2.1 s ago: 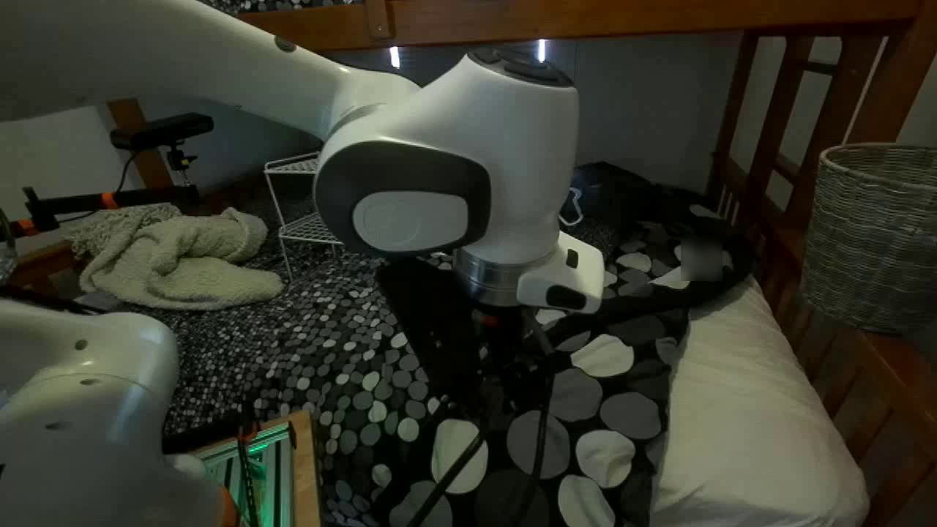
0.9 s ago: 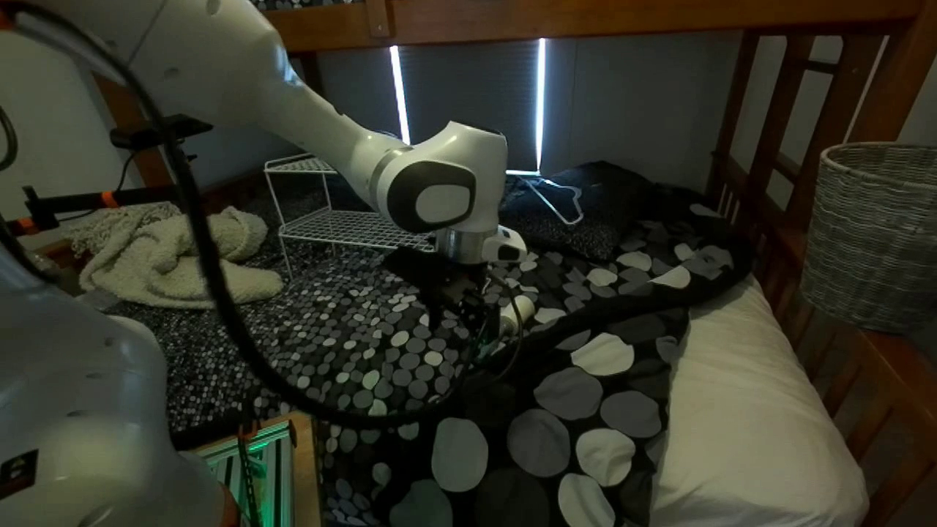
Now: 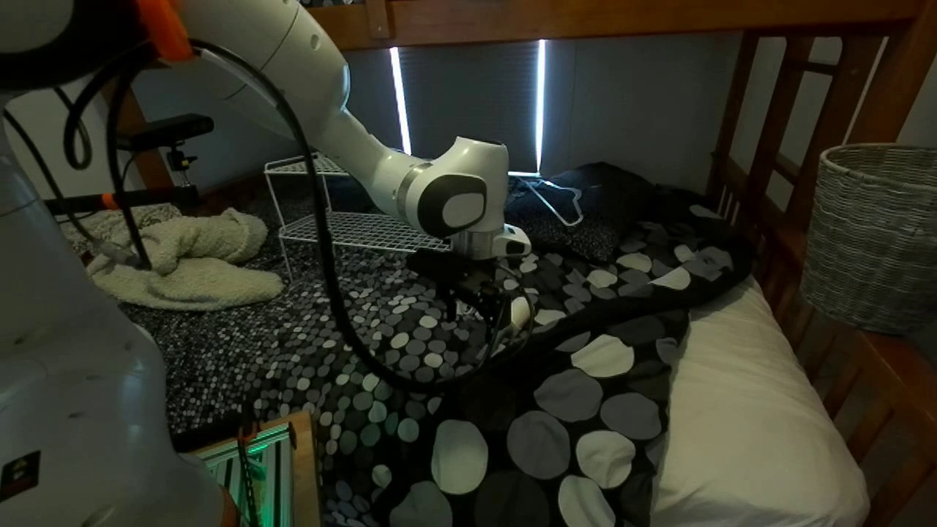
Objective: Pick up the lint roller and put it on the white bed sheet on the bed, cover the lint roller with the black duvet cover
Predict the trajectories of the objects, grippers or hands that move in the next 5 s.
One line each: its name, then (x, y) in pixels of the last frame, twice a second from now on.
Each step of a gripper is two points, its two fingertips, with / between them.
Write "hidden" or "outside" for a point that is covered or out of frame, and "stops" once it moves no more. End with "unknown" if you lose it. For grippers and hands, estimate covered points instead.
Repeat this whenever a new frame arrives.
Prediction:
gripper: (490, 341)/(454, 322) (507, 339)/(471, 325) (510, 333)/(476, 322) (509, 336)/(478, 326) (507, 341)/(493, 337) (508, 333)/(501, 330) (517, 309)/(509, 307) (516, 316)/(497, 312) (516, 335)/(483, 326) (510, 345)/(489, 339) (511, 344)/(504, 342)

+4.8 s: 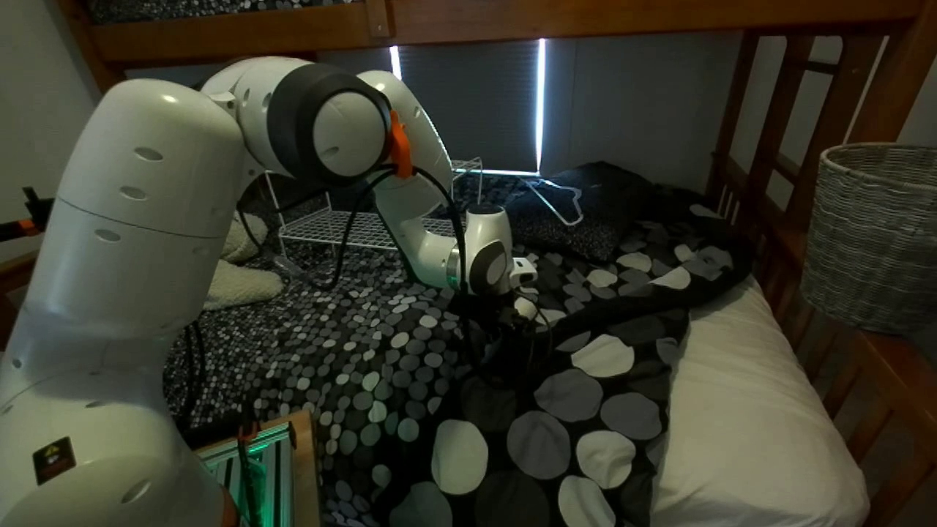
lint roller: (512, 325) (525, 319) (547, 303) (572, 286) (581, 283) (601, 290) (629, 302) (643, 314) (653, 331) (671, 346) (680, 367)
gripper: (508, 346)/(499, 343) (523, 331)/(515, 330) (543, 305)/(535, 304) (563, 288)/(555, 287) (573, 285)/(565, 285) (588, 294)/(580, 293) (626, 312)/(617, 312) (640, 325)/(630, 324) (649, 341)/(639, 340) (688, 358)/(676, 357) (700, 387)/(688, 385)

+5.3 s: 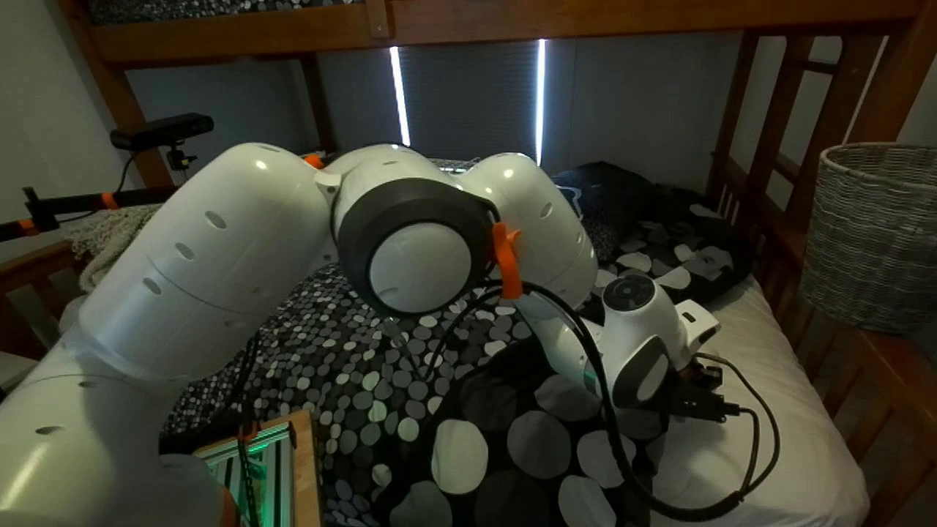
gripper: (696, 393)/(685, 392) (710, 396)/(682, 393) (735, 382)/(683, 377) (732, 348)/(678, 342) (694, 337)/(643, 329) (673, 338)/(625, 328) (599, 321)/(561, 305) (560, 331)/(528, 311) (558, 330)/(526, 309) (552, 339)/(521, 319) (551, 351)/(522, 331)

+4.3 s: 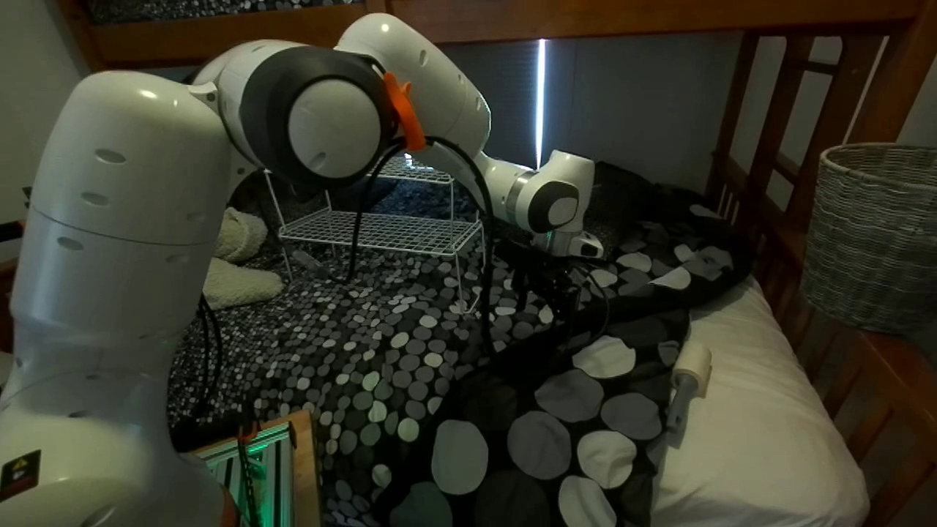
black dotted duvet cover: (471, 360) (471, 360) (471, 360) (471, 360) (473, 360) (477, 362) (481, 363) (486, 364) (496, 367) (509, 369) (521, 371)
gripper: (554, 332)/(523, 312) (552, 348)/(521, 328) (544, 354)/(525, 341) (537, 351)/(535, 349) (567, 351)/(565, 350) (623, 361)/(620, 360) (644, 366)/(641, 366) (657, 377)/(654, 376) (734, 421)/(730, 420) (804, 438)/(800, 436) (809, 439)/(804, 437)

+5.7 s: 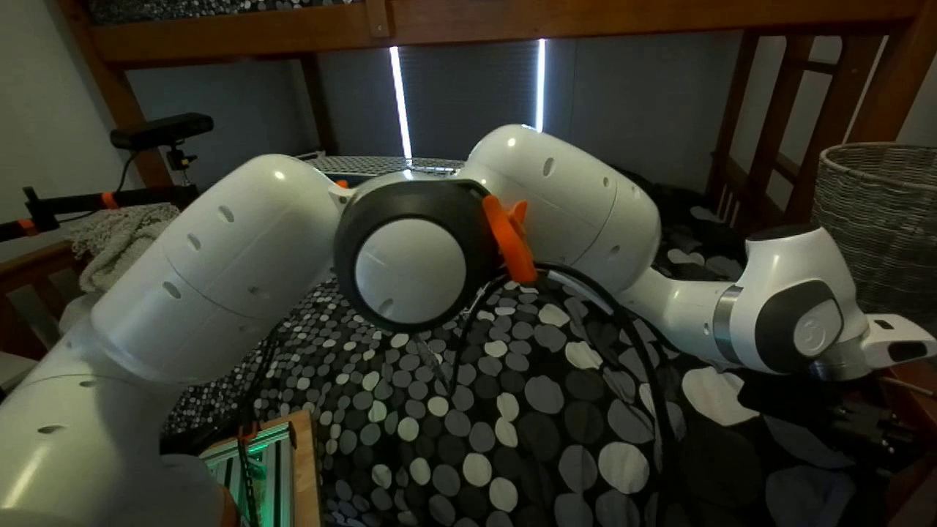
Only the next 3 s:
gripper: (884, 487)/(879, 485) (906, 487)/(897, 484) outside/(891, 467) (929, 476)/(848, 432) (862, 403)/(801, 361) (797, 342)/(753, 306) (782, 324)/(740, 291)

